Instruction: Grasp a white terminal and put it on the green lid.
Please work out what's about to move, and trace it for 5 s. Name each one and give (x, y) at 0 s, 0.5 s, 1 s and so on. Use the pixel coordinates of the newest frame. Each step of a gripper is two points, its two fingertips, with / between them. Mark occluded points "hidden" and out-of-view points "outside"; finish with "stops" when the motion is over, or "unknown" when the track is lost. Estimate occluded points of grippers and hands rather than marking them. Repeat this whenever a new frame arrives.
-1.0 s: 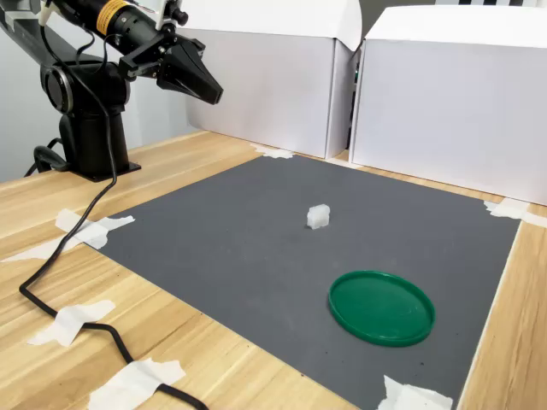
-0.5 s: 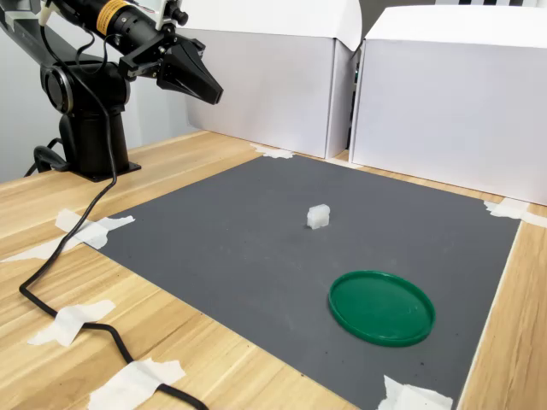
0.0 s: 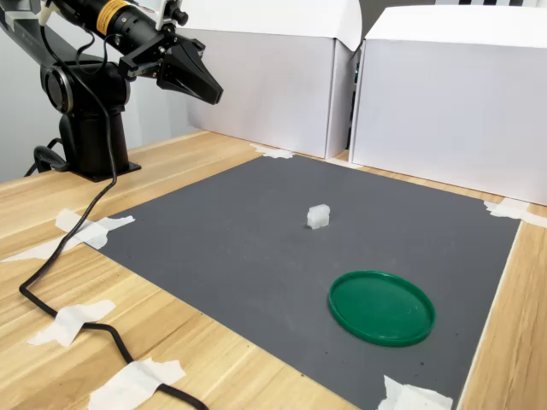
white terminal block: (318, 217) (318, 217) (318, 217) (318, 217) (318, 217) (318, 217) (318, 217) (318, 217) (318, 217) (320, 210) (337, 184)
gripper: (218, 101)/(218, 101) (226, 77)/(226, 77) (245, 51)/(245, 51) (258, 59)/(257, 61) (268, 88)/(281, 101) (286, 145)/(316, 163) (300, 187)/(335, 206) (300, 207)/(332, 230) (304, 211)/(329, 229) (316, 218)/(320, 222) (341, 171)/(345, 174)

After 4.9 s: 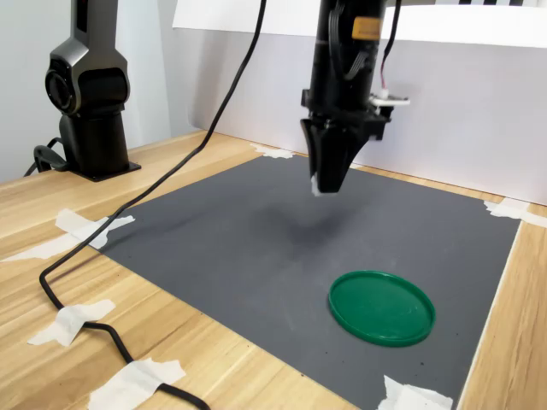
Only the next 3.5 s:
white terminal block: (324, 184) (387, 187) (380, 248) (375, 286) (373, 290) stops
gripper: (322, 188)/(326, 192) (383, 188)/(388, 192) (375, 269)/(379, 275) (367, 277)/(381, 300) (434, 171)/(472, 188) (422, 2)/(422, 2) (243, 21)/(243, 21) (201, 48)/(201, 48)

